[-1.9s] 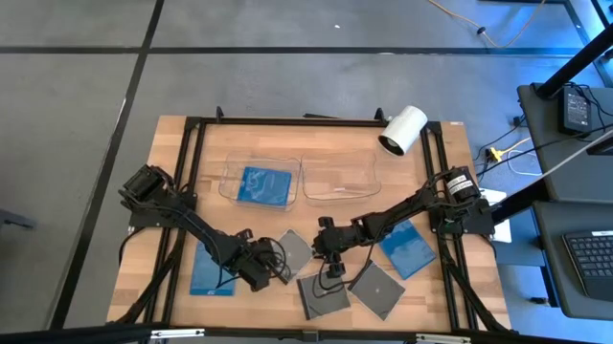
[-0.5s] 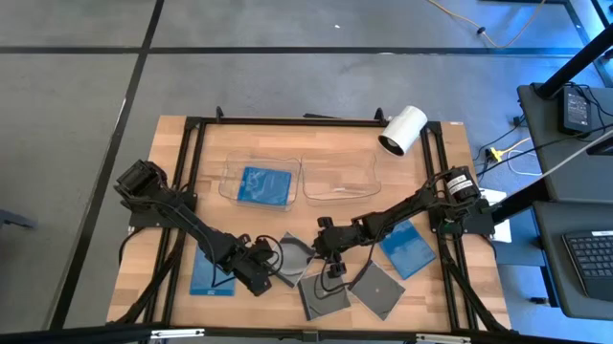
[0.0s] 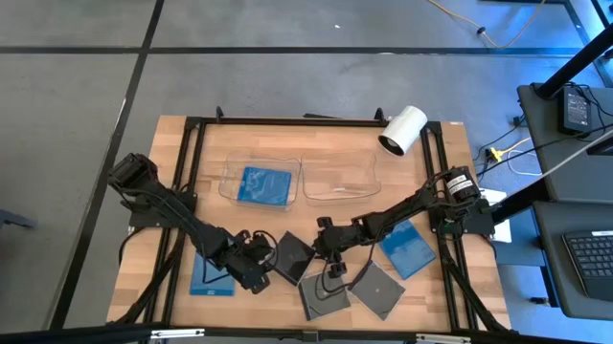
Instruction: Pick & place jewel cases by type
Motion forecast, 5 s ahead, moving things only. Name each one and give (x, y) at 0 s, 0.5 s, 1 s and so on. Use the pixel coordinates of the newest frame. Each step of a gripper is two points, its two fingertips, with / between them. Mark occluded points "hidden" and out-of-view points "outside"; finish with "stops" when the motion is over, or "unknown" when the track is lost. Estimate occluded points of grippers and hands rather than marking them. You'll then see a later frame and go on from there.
grey CD jewel case: (292, 258) (292, 258) (292, 259) (296, 252) (297, 247) (293, 239) stops
robot's left gripper: (270, 256)/(274, 264) (271, 254)/(274, 263) (271, 258)/(275, 266) (279, 244)/(283, 252) (281, 233)/(286, 241) (281, 229)/(286, 237) (278, 230)/(282, 239) (272, 237)/(276, 245) (270, 239)/(272, 248) (269, 230)/(268, 240) (284, 218)/(280, 229)
robot's right gripper: (315, 261)/(312, 251) (315, 261)/(312, 251) (314, 262)/(311, 252) (313, 264)/(310, 254) (313, 265)/(309, 254) (313, 265)/(309, 255) (305, 254)/(303, 244) (303, 253)/(300, 242) (306, 252)/(303, 241) (306, 247)/(304, 236) (307, 241)/(306, 231)

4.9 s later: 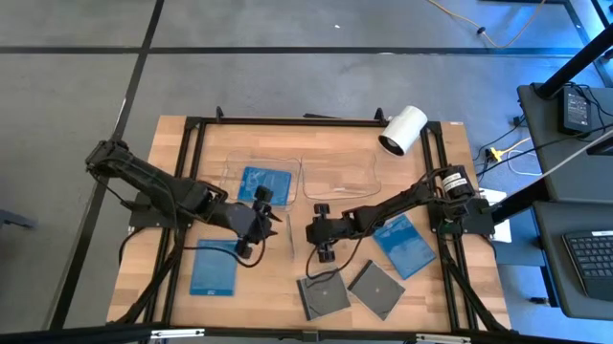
robot's left gripper: (282, 220)/(278, 231) (292, 211)/(289, 222) (291, 212)/(287, 227) (291, 223)/(284, 239) (292, 222)/(283, 232) (296, 228)/(288, 233) (294, 229)/(287, 233) (297, 227)/(291, 233) (299, 227)/(288, 237) stops

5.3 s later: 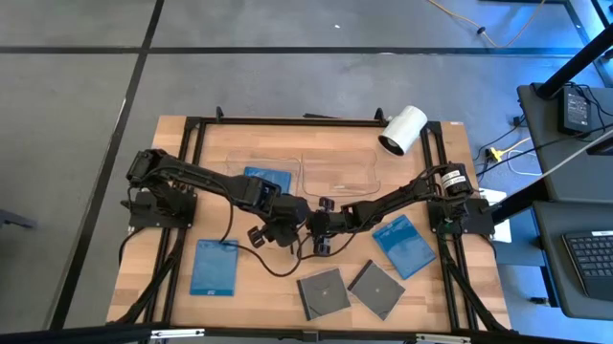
grey CD jewel case: (290, 233) (290, 233) (291, 232) (291, 230) (292, 226) (300, 218) (326, 195) (347, 181) (352, 180) (352, 177) (351, 174)
robot's left gripper: (295, 230)/(286, 237) (293, 231)/(287, 235) (289, 233)/(287, 234) (289, 232)/(287, 233) (288, 229)/(286, 231) (288, 211)/(287, 213) (313, 187)/(312, 190) (333, 169)/(332, 172) (338, 167)/(337, 169) stops
robot's right gripper: (307, 235)/(308, 225) (307, 235)/(308, 225) (307, 235)/(308, 225) (313, 232)/(315, 223) (316, 224)/(319, 214) (340, 215)/(344, 205) (348, 213)/(354, 204) (353, 222)/(359, 213) (358, 222)/(365, 213) stops

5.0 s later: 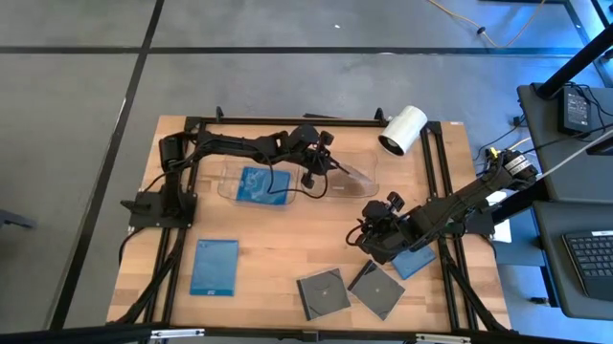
grey CD jewel case: (351, 174) (345, 175) (341, 173) (333, 182) stops
robot's left gripper: (339, 164)/(338, 167) (340, 163)/(337, 170) (335, 148)/(332, 155) (331, 137)/(329, 144) (275, 179)/(272, 189) (253, 228)/(253, 237) (221, 242)/(226, 249) (210, 254)/(216, 260) (197, 262)/(204, 266) (189, 262)/(190, 262) (197, 267)/(197, 267)
robot's right gripper: (358, 220)/(364, 211) (358, 220)/(364, 211) (357, 220)/(364, 211) (357, 217)/(364, 209) (355, 220)/(361, 210) (329, 230)/(334, 220) (296, 250)/(296, 239) (289, 251)/(289, 239) stops

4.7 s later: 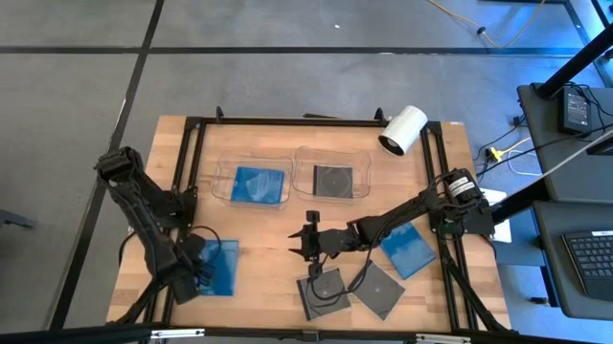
blue Blu-ray case: (215, 268) (219, 268) (253, 262) (263, 256) (263, 256) (263, 256) (263, 256) (262, 257) stops
robot's left gripper: (194, 266)/(194, 266) (201, 268)/(201, 268) (238, 260)/(238, 260) (247, 256)/(247, 256) (248, 255)/(249, 256) (244, 254)/(251, 259) (240, 256)/(249, 259) (242, 255)/(250, 258) stops
robot's right gripper: (289, 251)/(288, 239) (288, 251)/(288, 239) (294, 250)/(293, 239) (299, 254)/(299, 242) (296, 255)/(296, 244) (295, 254)/(295, 243) (294, 259)/(294, 248) (286, 269)/(285, 259) stops

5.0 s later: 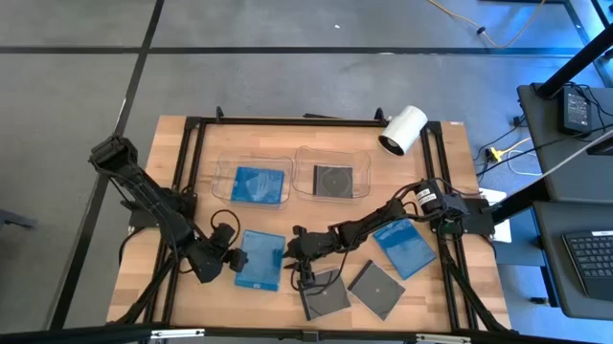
blue Blu-ray case: (260, 260) (258, 263) (257, 267) (256, 268) (253, 266) (245, 271) (249, 252) (246, 206) (241, 179) stops
robot's left gripper: (246, 256)/(253, 259) (250, 253)/(256, 256) (256, 248)/(262, 251) (256, 256)/(257, 257) (256, 250)/(256, 251) (249, 262)/(249, 264) (252, 243)/(251, 245) (248, 199)/(248, 201) (244, 168)/(244, 170) (248, 148)/(248, 150) (255, 158)/(255, 159)
robot's right gripper: (284, 269)/(283, 259) (284, 269)/(283, 258) (281, 268)/(280, 257) (282, 267)/(281, 257) (287, 265)/(285, 255) (291, 259)/(289, 248) (284, 257)/(283, 246) (283, 252)/(283, 241) stops

